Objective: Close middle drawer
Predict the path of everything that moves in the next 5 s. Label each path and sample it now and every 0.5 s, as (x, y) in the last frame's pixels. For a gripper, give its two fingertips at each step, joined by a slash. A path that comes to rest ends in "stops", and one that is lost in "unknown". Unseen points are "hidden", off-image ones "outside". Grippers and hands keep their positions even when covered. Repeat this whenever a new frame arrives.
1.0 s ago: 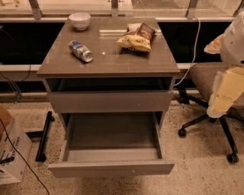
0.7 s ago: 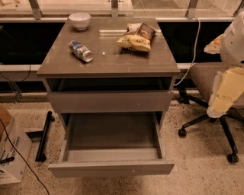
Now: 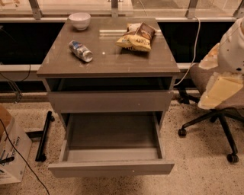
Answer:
robot gripper: (201, 66)/(203, 107) (191, 85)/(192, 102) (186, 94)/(189, 100) (177, 106)/(178, 115) (169, 121)/(169, 131) (165, 132)/(165, 143) (165, 132)/(166, 144) (160, 142)/(160, 151) (159, 152)/(159, 160) (159, 163)/(159, 172) (159, 169)/(159, 177)

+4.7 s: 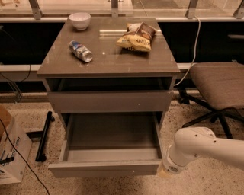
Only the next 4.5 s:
grey wooden drawer: (112, 143) (112, 143) (112, 143) (112, 141) (112, 135) (112, 131) (112, 128) (112, 124) (112, 121) (112, 118)
robot gripper: (159, 167)/(159, 176) (159, 170)/(159, 178) (153, 170)/(154, 178) (146, 167)/(147, 174) (142, 161)/(142, 168) (138, 155)/(139, 161) (138, 148)/(138, 154) (138, 141)/(139, 147) (138, 135)/(138, 141) (138, 130)/(137, 136)

